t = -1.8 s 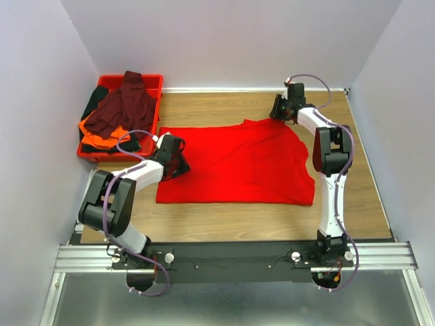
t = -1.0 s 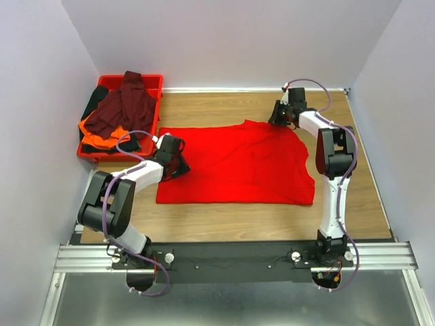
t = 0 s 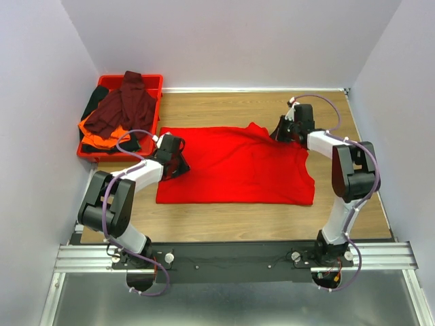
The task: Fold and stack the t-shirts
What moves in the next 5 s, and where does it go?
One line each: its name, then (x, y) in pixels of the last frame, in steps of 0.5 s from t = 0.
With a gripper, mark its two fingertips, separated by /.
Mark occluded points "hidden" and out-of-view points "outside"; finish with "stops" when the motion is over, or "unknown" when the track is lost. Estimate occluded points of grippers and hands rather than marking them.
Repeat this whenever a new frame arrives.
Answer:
robot's left gripper: (185, 171)/(188, 169) (179, 124)/(184, 121) (167, 128)/(172, 125) (166, 129)/(170, 127) (168, 127)/(168, 127) (169, 113)/(169, 113) (168, 119)/(168, 119) (165, 130)/(165, 130) (165, 146)/(165, 146) stops
robot's right gripper: (270, 137)/(270, 137) (276, 136)/(276, 136) (278, 136)/(278, 136) (278, 136)/(278, 136) (280, 132)/(280, 132) (289, 112)/(289, 112) (289, 119)/(289, 119) (291, 140)/(291, 140) (291, 151)/(294, 152) (287, 140)/(293, 144) (285, 139)/(291, 142)

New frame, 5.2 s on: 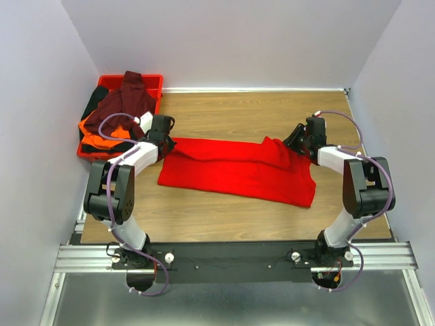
red t-shirt: (240, 170) (240, 170) (240, 169) (240, 165) (239, 159) (237, 154) (237, 157) (237, 164) (237, 166) stops
robot's left gripper: (168, 146)/(168, 146) (168, 146)/(168, 146) (169, 142)/(169, 142) (171, 123)/(171, 123) (167, 111)/(167, 111) (168, 112)/(168, 112) (167, 125)/(167, 125) (164, 131)/(164, 131) (165, 134)/(165, 134) (166, 140)/(166, 140) (163, 150)/(168, 147)
robot's right gripper: (284, 142)/(290, 145) (283, 140)/(287, 143) (284, 137)/(284, 137) (286, 108)/(286, 108) (291, 84)/(291, 84) (290, 90)/(290, 90) (296, 106)/(296, 106) (301, 120)/(301, 120) (304, 128)/(304, 128) (304, 136)/(304, 136) (301, 151)/(303, 152)

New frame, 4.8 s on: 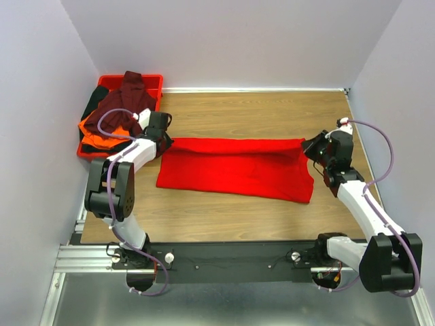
robot's left gripper: (166, 144)/(166, 144) (163, 149)/(168, 146) (167, 147)/(171, 144) (168, 139)/(173, 137) (169, 139)/(173, 137) (169, 139)/(174, 137) (170, 141)/(174, 139) (170, 141)/(174, 139) (170, 142)/(174, 140) (171, 143)/(175, 141) (173, 144)/(177, 142)
robot's right gripper: (303, 142)/(303, 142) (298, 152)/(303, 155) (286, 148)/(291, 150) (281, 153)/(286, 156) (280, 154)/(280, 154) (273, 162)/(273, 162) (261, 172)/(261, 172) (253, 182)/(253, 182) (255, 188)/(255, 188) (252, 183)/(252, 183) (248, 184)/(248, 184)

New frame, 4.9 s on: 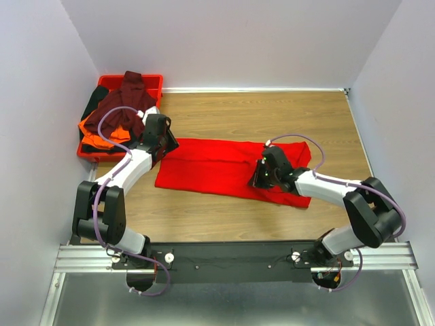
red t-shirt: (235, 170) (235, 170) (235, 170) (239, 167) (246, 164) (256, 166) (256, 166) (257, 160) (257, 156) stops
robot's left gripper: (172, 144)/(176, 142) (187, 155)/(191, 153) (200, 173)/(202, 173) (210, 177)/(210, 177) (254, 187)/(254, 187) (264, 176)/(266, 176) (235, 171)/(237, 171) (227, 167)/(229, 167) (224, 159)/(227, 159) (223, 171)/(227, 171) (226, 186)/(233, 186)
robot's right gripper: (248, 183)/(248, 183) (243, 181)/(253, 182) (261, 174)/(273, 179) (274, 160)/(285, 167) (264, 127)/(275, 130) (253, 121)/(269, 121) (260, 124)/(276, 125) (259, 129)/(271, 130) (253, 120)/(269, 121) (267, 126)/(283, 130) (276, 167)/(292, 172)

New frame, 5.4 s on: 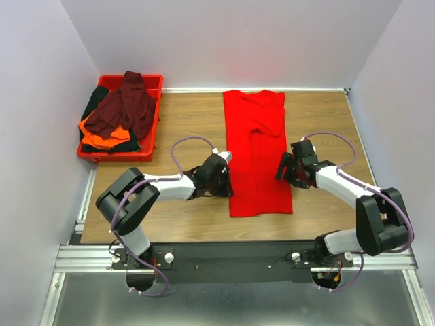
red t-shirt: (258, 153) (254, 152) (251, 151) (251, 151) (251, 151) (251, 152) (252, 154) (253, 149) (254, 137) (255, 133) (255, 132)
robot's left gripper: (233, 193)/(233, 193) (221, 187)/(221, 187) (210, 197)/(214, 197) (213, 203)/(217, 203) (218, 203)/(220, 203) (219, 204)/(219, 204) (216, 209)/(216, 209) (227, 178)/(227, 178) (231, 151)/(231, 151) (227, 134)/(227, 134) (221, 128)/(227, 127)
robot's right gripper: (276, 177)/(292, 183) (267, 186)/(282, 190) (269, 198)/(282, 202) (268, 203)/(278, 206) (268, 205)/(277, 207) (274, 209)/(274, 209) (278, 212)/(278, 212) (275, 180)/(275, 180) (274, 151)/(274, 151) (280, 138)/(280, 138) (280, 133)/(290, 138)

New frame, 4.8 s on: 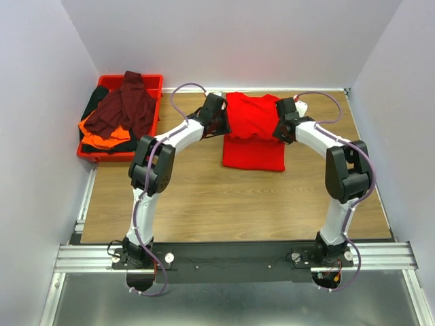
red t-shirt: (255, 132) (255, 132) (255, 132) (255, 132) (255, 132) (255, 132) (255, 132) (255, 132) (255, 136) (245, 155) (239, 166)
robot's left gripper: (227, 131)/(230, 130) (219, 131)/(219, 131) (227, 142)/(227, 142) (233, 131)/(233, 131) (228, 124)/(231, 123) (234, 125)/(234, 125) (244, 131)/(244, 131) (237, 128)/(237, 128) (234, 133)/(234, 133) (221, 151)/(221, 151) (212, 161)/(212, 161)
robot's right gripper: (278, 136)/(283, 138) (280, 137)/(284, 139) (276, 148)/(277, 148) (276, 136)/(277, 137) (279, 124)/(283, 126) (268, 134)/(272, 135) (260, 133)/(264, 134) (259, 130)/(263, 131) (259, 131)/(263, 132) (252, 151)/(256, 152) (244, 162)/(250, 164)

